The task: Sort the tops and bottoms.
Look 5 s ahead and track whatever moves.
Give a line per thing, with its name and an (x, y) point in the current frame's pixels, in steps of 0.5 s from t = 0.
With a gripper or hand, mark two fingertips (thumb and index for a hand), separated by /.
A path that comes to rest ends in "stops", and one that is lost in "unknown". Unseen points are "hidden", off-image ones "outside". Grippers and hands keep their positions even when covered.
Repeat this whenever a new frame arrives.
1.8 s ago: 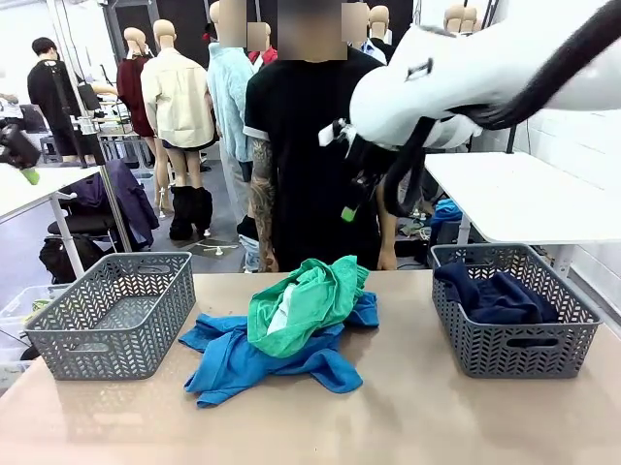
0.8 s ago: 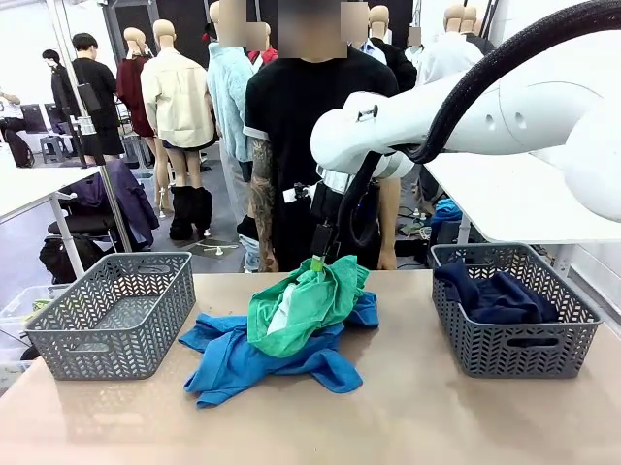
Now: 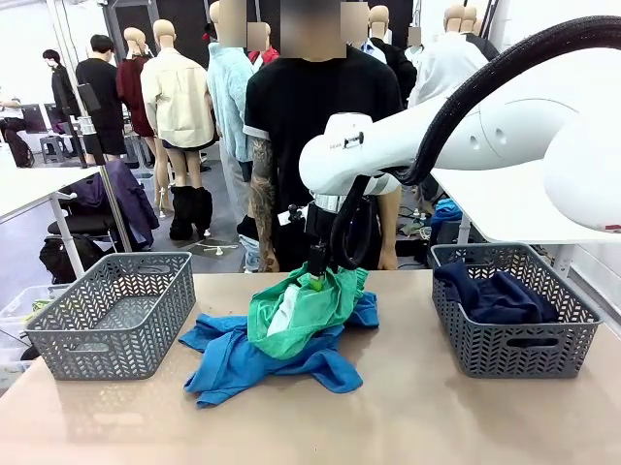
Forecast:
green shorts: (306, 307) (305, 305) (305, 303) (312, 274) (334, 195) (347, 126) stops
hand on the left: (278, 276)/(272, 288) (278, 276)/(272, 288) (278, 276)/(273, 288) (278, 276)/(273, 288) (278, 276)/(272, 288) (278, 276)/(272, 288) (277, 276)/(271, 288) (271, 276)/(265, 288) (262, 275)/(256, 288) (253, 276)/(247, 289) (255, 276)/(249, 289)
hand on the right: (379, 274)/(386, 285) (380, 274)/(387, 285) (380, 274)/(387, 285) (380, 274)/(387, 285) (380, 274)/(387, 285) (379, 274)/(386, 285) (378, 273)/(385, 284) (436, 226)/(446, 233) (467, 189)/(479, 198) (460, 185)/(474, 193) (458, 184)/(472, 192)
robot's right gripper: (335, 275)/(319, 288) (330, 278)/(323, 284) (328, 280)/(328, 280) (336, 239)/(335, 239) (356, 133)/(355, 134) (365, 32)/(364, 33) stops

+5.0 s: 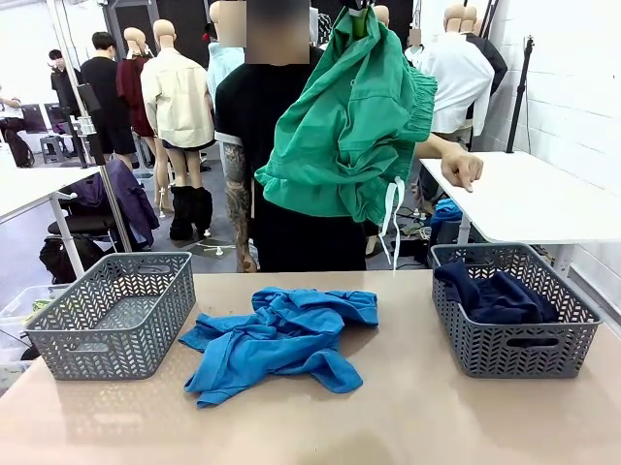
green shorts: (349, 130) (403, 169) (458, 207) (485, 212) (508, 222) (520, 256) (511, 271) stops
hand on the left: (255, 276)/(249, 289) (266, 274)/(260, 287) (276, 273)/(270, 285) stops
hand on the right: (458, 184)/(472, 192) (465, 184)/(478, 191) (473, 184)/(485, 191) (476, 185)/(488, 191) (476, 185)/(488, 192) (478, 186)/(489, 194) (478, 188)/(490, 196) (478, 190)/(490, 198) stops
robot's right gripper: (365, 33)/(364, 34) (443, 9)/(441, 10) (506, 89)/(505, 89) (506, 118)/(504, 119) (548, 142)/(546, 142) (539, 198)/(537, 198) (522, 235)/(520, 235) (532, 226)/(511, 225) (559, 201)/(511, 201) (595, 128)/(535, 132) (592, 145)/(533, 148)

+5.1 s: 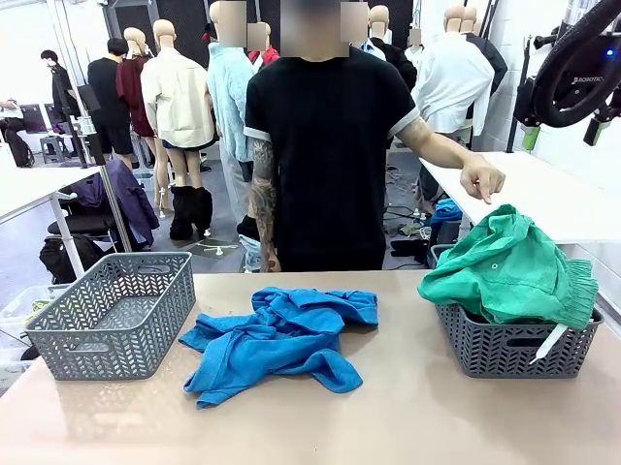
hand on the right: (478, 196)/(489, 203) (427, 242)/(434, 248) (400, 260)/(407, 269) (381, 272)/(389, 283) stops
robot's left gripper: outside outside (162, 208)/(128, 186) (218, 240)/(194, 215) (228, 252)/(206, 227) (235, 313)/(219, 291) (228, 340)/(218, 319) (233, 338)/(229, 316) (249, 342)/(245, 320) (249, 342)/(246, 325) (248, 339)/(246, 331)

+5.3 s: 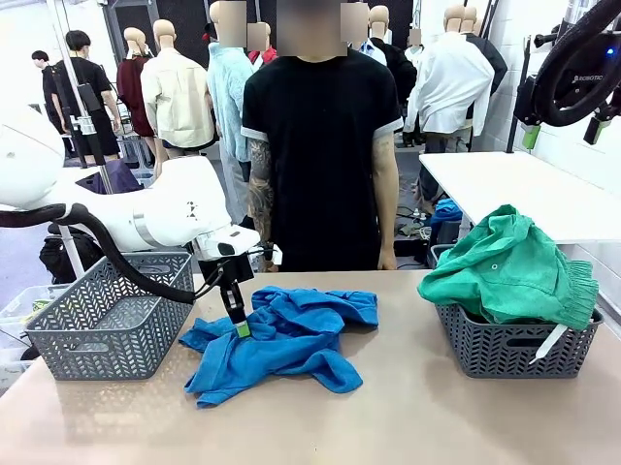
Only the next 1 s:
blue shirt: (278, 342) (276, 339) (259, 321)
robot's left gripper: (247, 336)/(247, 335) (248, 331)/(248, 331) (246, 256)/(245, 255)

